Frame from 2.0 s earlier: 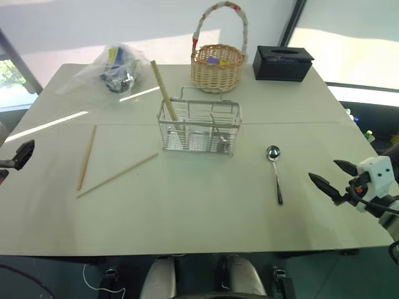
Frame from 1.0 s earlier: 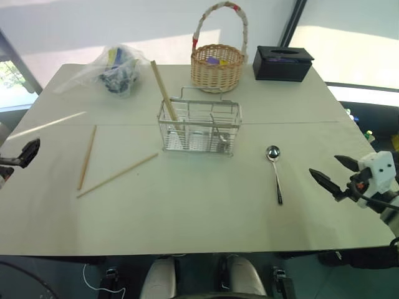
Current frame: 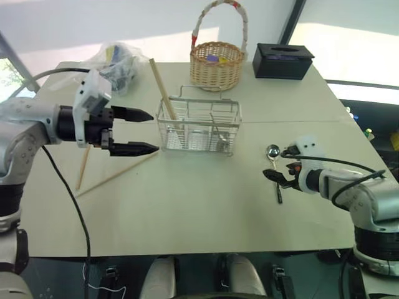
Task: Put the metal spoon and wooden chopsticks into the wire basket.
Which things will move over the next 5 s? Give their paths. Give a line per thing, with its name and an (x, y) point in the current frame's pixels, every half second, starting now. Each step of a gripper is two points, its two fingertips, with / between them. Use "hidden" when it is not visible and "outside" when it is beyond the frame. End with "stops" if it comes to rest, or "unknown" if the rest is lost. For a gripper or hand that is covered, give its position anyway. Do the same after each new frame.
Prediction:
metal spoon: (276, 174) (281, 141) (288, 100) (277, 50) (254, 80) (230, 110) (228, 117) stops
wooden chopstick: (87, 157) (87, 157) (87, 157) (87, 157) (87, 157) (87, 157) (87, 157) (87, 157) (88, 156) (88, 122) (88, 41)
left gripper: (154, 118)/(160, 148) (155, 113)/(161, 143) (154, 108)/(163, 137) (153, 100)/(163, 129) (148, 93)/(160, 121) (143, 85)/(157, 113) (125, 99)/(136, 118) (99, 128)/(102, 131) (90, 137)/(98, 141) (84, 103)/(88, 105) (79, 11)/(83, 14)
right gripper: (281, 154)/(262, 171) (284, 125)/(271, 138) (291, 86)/(283, 93) (281, 39)/(276, 41) (267, 52)/(252, 54) (254, 66)/(229, 68) (254, 78)/(236, 91) (233, 134)/(229, 168) (241, 125)/(233, 157) (247, 125)/(238, 155) (250, 127)/(240, 156)

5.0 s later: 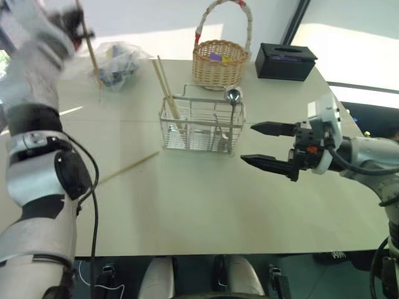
wooden chopstick: (88, 41) (163, 47) (178, 55) (181, 82) (184, 88) stops
wooden chopstick: (117, 175) (117, 175) (117, 175) (117, 175) (117, 175) (117, 175) (118, 173) (118, 168) (127, 98) (159, 55) (172, 80)
left gripper: (79, 11)/(83, 14) (159, 4)/(163, 6) (176, 48)/(181, 49) (142, 29)/(162, 31) (123, 109)/(133, 126) (138, 147)/(143, 165) (145, 153)/(149, 166) (144, 156)/(147, 159) (122, 107)/(125, 108) outside (173, 44)/(200, 48)
right gripper: (250, 127)/(240, 156) (254, 129)/(241, 156) (258, 119)/(243, 145) (259, 111)/(244, 134) (258, 111)/(244, 133) (257, 124)/(244, 148) (254, 145)/(245, 175) (253, 150)/(246, 181) (254, 149)/(247, 180) (255, 142)/(246, 173) (258, 130)/(246, 158)

